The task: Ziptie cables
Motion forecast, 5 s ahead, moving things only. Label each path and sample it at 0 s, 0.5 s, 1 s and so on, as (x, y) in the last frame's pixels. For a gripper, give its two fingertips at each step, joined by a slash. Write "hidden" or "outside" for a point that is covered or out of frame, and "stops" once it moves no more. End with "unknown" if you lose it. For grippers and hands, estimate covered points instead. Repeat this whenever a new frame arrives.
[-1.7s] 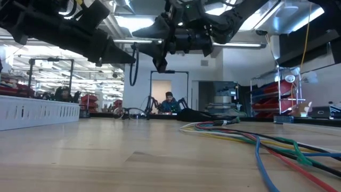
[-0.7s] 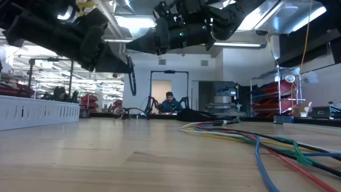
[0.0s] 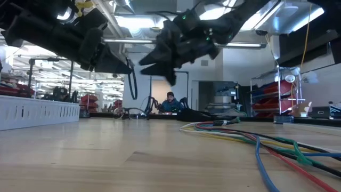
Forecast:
black zip tie: (132, 78) (131, 81) (129, 83) (128, 86) (127, 90) (127, 94) (128, 94) (128, 94) (127, 91) stops
robot's left gripper: (131, 72)/(131, 72) (131, 72)/(131, 72) (131, 72)/(131, 72) (131, 71)/(131, 71) (131, 72)/(131, 72) (130, 82)/(130, 82) (130, 81)/(130, 81) (130, 81)/(130, 81) (129, 81)/(129, 81) (133, 74)/(133, 74) (133, 74)/(133, 74)
robot's right gripper: (138, 64)/(140, 72) (128, 54)/(129, 67) (122, 58)/(124, 71) (120, 55)/(120, 58) (117, 60)/(117, 60) (139, 50)/(139, 50) (138, 64)/(139, 74) (132, 51)/(133, 64) (135, 57)/(135, 71) (121, 50)/(122, 67) (118, 59)/(118, 60)

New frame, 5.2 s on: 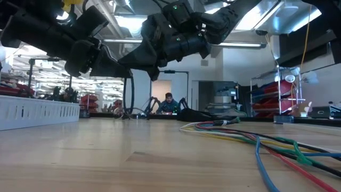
black zip tie: (128, 90) (127, 79) (130, 72) (129, 76) (131, 77) (132, 76) (129, 82) (127, 83) (127, 84) (127, 85) (131, 84)
multicolored cable bundle: (261, 142) (261, 142) (261, 142) (261, 142) (261, 142) (261, 142) (260, 142) (258, 141) (257, 141) (257, 141) (250, 136)
robot's left gripper: (132, 75)/(132, 75) (131, 82)/(131, 82) (132, 80)/(132, 80) (132, 80)/(132, 80) (137, 74)/(137, 74) (139, 76)/(139, 76) (134, 82)/(134, 82) (133, 83)/(133, 83) (132, 84)/(132, 84) (132, 86)/(132, 86) (139, 80)/(139, 80)
robot's right gripper: (118, 64)/(118, 64) (134, 55)/(134, 55) (146, 54)/(147, 54) (201, 60)/(199, 64) (225, 111)/(224, 110) (214, 107)/(222, 113) (196, 125)/(206, 125) (191, 118)/(200, 118) (188, 127)/(198, 127) (183, 127)/(184, 127) (176, 101)/(176, 101)

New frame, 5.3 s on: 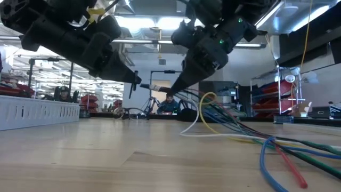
black zip tie: (134, 84) (137, 77) (139, 78) (145, 65) (143, 63) (137, 63) (138, 61) (139, 59) (140, 57) stops
multicolored cable bundle: (245, 132) (243, 131) (243, 131) (242, 128) (242, 126) (238, 124) (238, 123) (237, 123) (236, 122) (229, 122) (221, 124)
robot's left gripper: (140, 82)/(140, 82) (143, 78)/(143, 78) (143, 78)/(143, 78) (147, 61)/(147, 61) (147, 59)/(147, 59) (145, 63)/(145, 63) (145, 62)/(145, 62) (147, 54)/(147, 54) (147, 52)/(147, 52) stops
robot's right gripper: (171, 92)/(171, 92) (160, 85)/(160, 85) (161, 85)/(161, 85) (161, 73)/(161, 73) (174, 65)/(174, 65) (163, 60)/(163, 60) (174, 69)/(174, 69) (169, 69)/(169, 69) (163, 60)/(163, 60) (154, 53)/(154, 53) (135, 55)/(135, 55)

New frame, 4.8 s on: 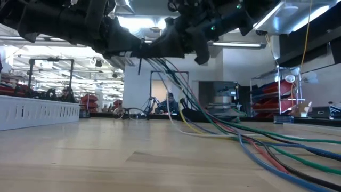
black zip tie: (142, 55) (141, 59) (140, 61) (142, 57) (143, 56) (149, 38) (148, 51) (142, 44) (134, 45) (139, 48) (136, 48)
multicolored cable bundle: (221, 124) (220, 125) (220, 126) (220, 125) (220, 124) (213, 122) (209, 122) (194, 114) (180, 115) (173, 91) (161, 90)
robot's left gripper: (148, 48)/(148, 48) (148, 51)/(148, 51) (150, 50)/(150, 50) (152, 46)/(152, 46) (151, 39)/(151, 39) (152, 35)/(152, 35) (152, 32)/(152, 32) (154, 32)/(154, 32) (153, 32)/(153, 32) (154, 34)/(154, 34) (150, 46)/(150, 46)
robot's right gripper: (142, 55)/(142, 55) (141, 60)/(142, 61) (167, 50)/(170, 55) (120, 54)/(130, 68) (132, 47)/(142, 60) (123, 33)/(129, 41) (118, 42)/(119, 42) (100, 26)/(101, 27) (105, 45)/(106, 46) (102, 64)/(104, 67) (140, 40)/(149, 57)

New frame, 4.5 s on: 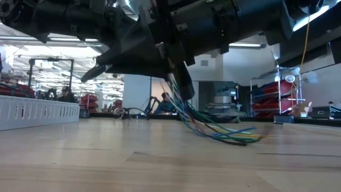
black zip tie: (139, 48) (136, 48) (133, 49) (130, 49) (128, 49) (120, 55) (116, 60) (119, 59) (118, 60) (112, 68) (110, 73)
multicolored cable bundle: (173, 91) (161, 90) (149, 89) (140, 89) (140, 89) (134, 92) (131, 95) (133, 94) (131, 96) (126, 100) (123, 103)
robot's left gripper: (154, 34)/(154, 34) (150, 46)/(150, 46) (139, 50)/(139, 50) (139, 47)/(139, 47) (139, 48)/(139, 48) (132, 53)/(132, 53) (129, 62)/(129, 62) (130, 59)/(130, 59) (130, 59)/(130, 59) (130, 58)/(130, 58) (122, 81)/(122, 81)
robot's right gripper: (102, 64)/(104, 67) (140, 40)/(149, 57) (152, 51)/(156, 63) (137, 25)/(136, 47) (133, 29)/(133, 37) (133, 39)/(133, 39) (155, 40)/(155, 41) (130, 37)/(132, 55) (120, 32)/(120, 45) (121, 51)/(121, 52) (150, 39)/(150, 39)

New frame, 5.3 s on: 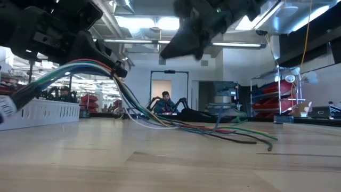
black zip tie: (116, 69) (100, 100) (100, 107) (102, 112) (101, 120) (103, 118) (104, 118) (108, 113) (116, 97) (118, 76) (118, 76)
multicolored cable bundle: (127, 101) (120, 116) (121, 119) (124, 122) (124, 126) (124, 126) (124, 126) (124, 126) (126, 126) stops
robot's left gripper: (125, 75)/(125, 75) (107, 116)/(102, 116) (112, 115)/(105, 116) (114, 114)/(109, 114) (115, 101)/(110, 98) (103, 109)/(104, 102) (112, 121)/(115, 115) (123, 111)/(124, 107) (127, 85)/(127, 85) (122, 76)/(122, 76) (123, 75)/(123, 75)
robot's right gripper: (161, 60)/(161, 60) (141, 89)/(142, 89) (115, 98)/(116, 99) (103, 100)/(103, 101) (115, 121)/(115, 121) (136, 89)/(136, 89) (135, 93)/(135, 93) (135, 95)/(135, 95) (140, 64)/(140, 64) (140, 84)/(140, 84) (103, 99)/(103, 98)

